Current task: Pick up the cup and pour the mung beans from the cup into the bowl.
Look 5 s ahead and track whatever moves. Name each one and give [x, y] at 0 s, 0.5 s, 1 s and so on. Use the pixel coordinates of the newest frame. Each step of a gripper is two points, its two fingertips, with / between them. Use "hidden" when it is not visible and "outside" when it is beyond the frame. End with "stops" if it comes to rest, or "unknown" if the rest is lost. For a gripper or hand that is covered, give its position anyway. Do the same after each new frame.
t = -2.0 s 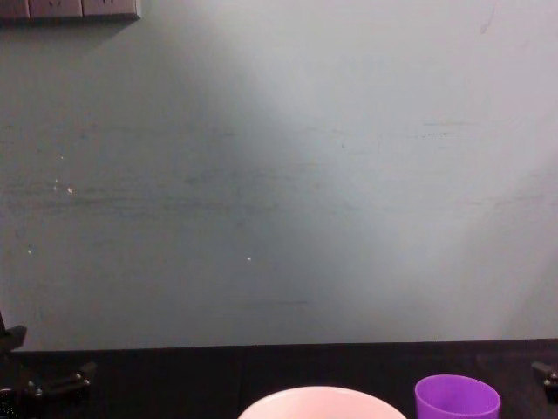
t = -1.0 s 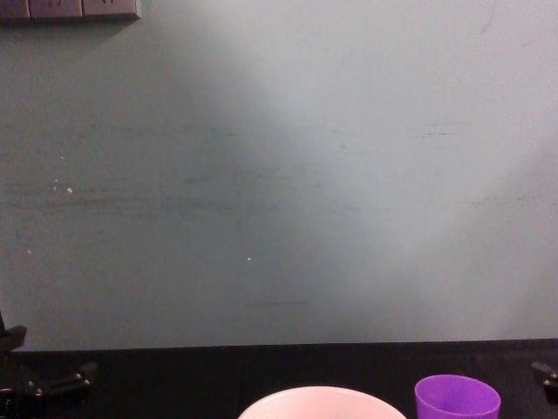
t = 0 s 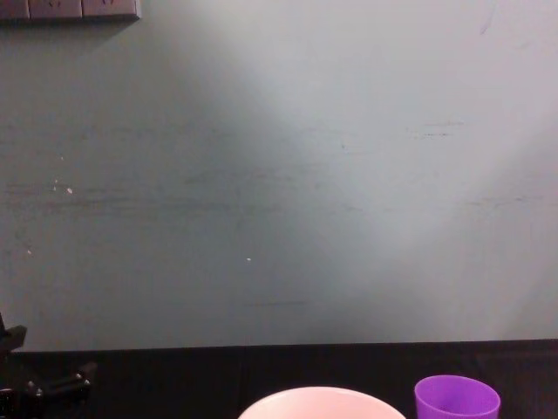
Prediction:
purple plastic cup: [457, 409] [457, 409] [457, 409] [457, 409] [457, 409] [456, 409] [455, 409] [468, 382] [480, 359] [485, 347] [490, 334]
right gripper: outside outside [466, 417]/[519, 406] [447, 417]/[506, 402] [427, 417]/[489, 402] [417, 417]/[477, 403] [418, 417]/[472, 409] [429, 385]/[486, 365] [438, 355]/[499, 328] [442, 342]/[504, 316] [446, 328]/[508, 303]

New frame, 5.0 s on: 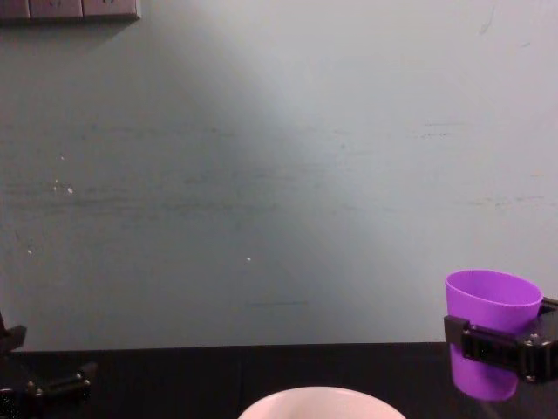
purple plastic cup: [490, 334] [490, 334] [490, 334] [490, 334] [490, 334] [490, 334] [490, 334] [490, 334] [490, 334] [487, 334] [466, 333]
right gripper: [446, 328]/[508, 303] [446, 328]/[508, 303] [446, 328]/[508, 303] [446, 328]/[508, 303] [446, 328]/[508, 303] [446, 328]/[508, 303] [446, 328]/[508, 303] [446, 328]/[508, 303] [446, 328]/[508, 303] [443, 329]/[504, 303] [423, 337]/[480, 301]

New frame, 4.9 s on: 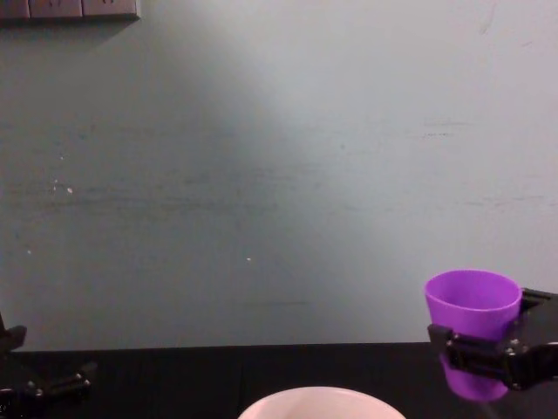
purple plastic cup: [474, 333] [434, 336] [402, 340] [377, 348] [365, 355] [359, 360] [356, 362] stops
mung beans: hidden hidden hidden [385, 359] hidden hidden hidden hidden [343, 395] stops
right gripper: [430, 333]/[489, 301] [396, 351]/[445, 302] [372, 367]/[407, 303] [359, 385]/[377, 306] [353, 396]/[357, 312] [355, 402]/[342, 320] [357, 404]/[334, 324] [360, 405]/[328, 327] [361, 406]/[324, 329] stops

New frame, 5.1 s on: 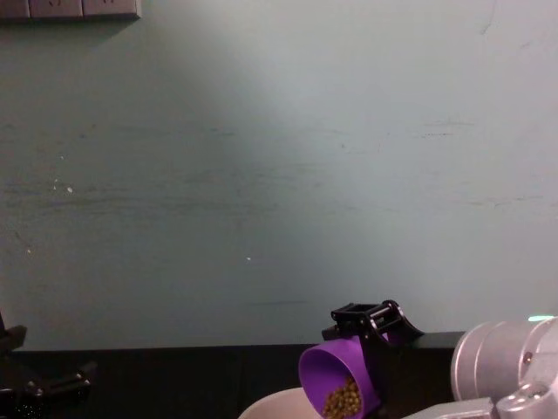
purple plastic cup: [354, 367] [356, 365] [358, 365] [358, 364] [358, 364] [358, 363] [358, 362] [356, 360] [345, 358] [329, 352] [331, 336]
right gripper: [363, 409]/[323, 333] [364, 409]/[324, 333] [367, 409]/[327, 333] [367, 408]/[327, 331] [368, 407]/[326, 330] [368, 406]/[326, 329] [369, 404]/[324, 329] [369, 400]/[317, 332] [355, 389]/[299, 338] [329, 366]/[278, 337] [334, 358]/[285, 317]

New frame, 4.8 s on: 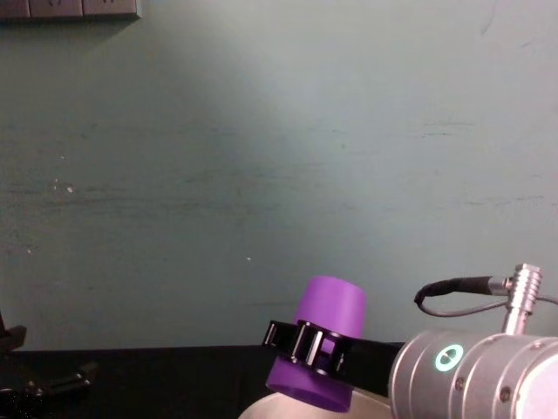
purple plastic cup: [318, 345] [351, 324] [405, 292] [453, 273] [473, 311] [473, 364] [471, 383] [467, 392] [464, 400] [463, 405] [463, 405]
right gripper: [316, 354]/[266, 334] [363, 364]/[314, 292] [388, 321]/[395, 260] [413, 290]/[466, 242] [430, 312]/[488, 282] [431, 363]/[488, 340] [430, 388]/[487, 364] [426, 401]/[482, 375] [420, 410]/[484, 382] [433, 401]/[498, 371] [477, 365]/[528, 335]

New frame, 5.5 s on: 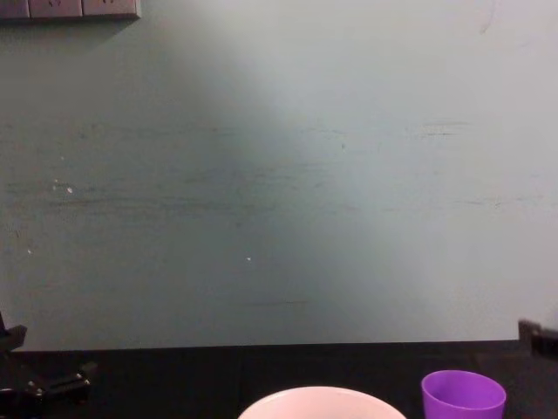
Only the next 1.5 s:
right gripper: [521, 330]/[556, 299] [521, 376]/[556, 345] stops

